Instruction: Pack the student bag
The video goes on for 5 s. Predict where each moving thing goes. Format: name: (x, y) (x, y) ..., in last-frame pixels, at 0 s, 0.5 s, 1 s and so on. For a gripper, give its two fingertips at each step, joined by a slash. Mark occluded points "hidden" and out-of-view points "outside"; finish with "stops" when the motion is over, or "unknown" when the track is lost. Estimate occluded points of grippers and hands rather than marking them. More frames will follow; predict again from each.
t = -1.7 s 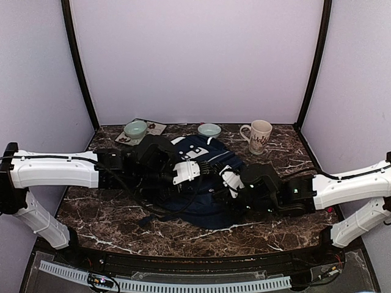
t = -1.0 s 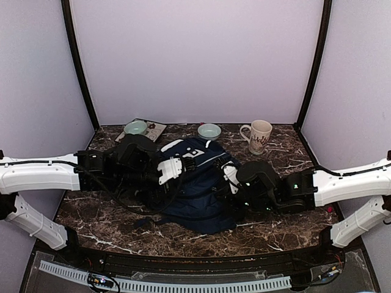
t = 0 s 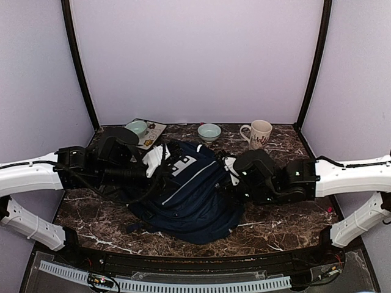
navy blue backpack: (185, 193) (177, 196) (173, 197) (173, 197) (173, 197) (179, 200) (180, 201) (174, 201) (166, 200) (162, 203) (162, 202)
robot's left gripper: (173, 173)/(180, 187) (172, 173)/(178, 184) (171, 181)/(177, 191) (174, 187)/(179, 197) (174, 189)/(175, 190) (184, 192)/(184, 193) (180, 193)/(180, 194) (164, 193)/(165, 194) (153, 191)/(157, 200) (162, 186)/(167, 197) (170, 190)/(170, 190)
robot's right gripper: (218, 191)/(219, 191) (191, 188)/(192, 188) (189, 191)/(190, 191) (189, 192)/(190, 191) (190, 189)/(191, 188) (206, 193)/(207, 192) (216, 191)/(217, 190) (215, 184)/(216, 184) (197, 191)/(197, 191) (177, 199)/(178, 199) (182, 196)/(182, 196)

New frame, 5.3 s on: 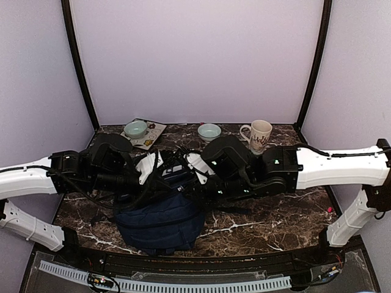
robot's left gripper: (169, 187)/(171, 191) (167, 183)/(168, 184) (163, 183)/(164, 183) (161, 186)/(161, 187) (155, 181)/(162, 194) (133, 152)/(151, 170) (94, 144)/(117, 149) (88, 156)/(108, 155) (89, 161)/(109, 162) (88, 155)/(108, 156) (88, 155)/(108, 155)
robot's right gripper: (184, 192)/(184, 192) (187, 186)/(187, 185) (196, 178)/(197, 177) (199, 176)/(199, 176) (202, 173)/(208, 171) (235, 136)/(254, 134) (274, 132)/(299, 133) (292, 158)/(315, 159) (296, 157)/(318, 159) (299, 153)/(319, 156) (299, 152)/(319, 155)

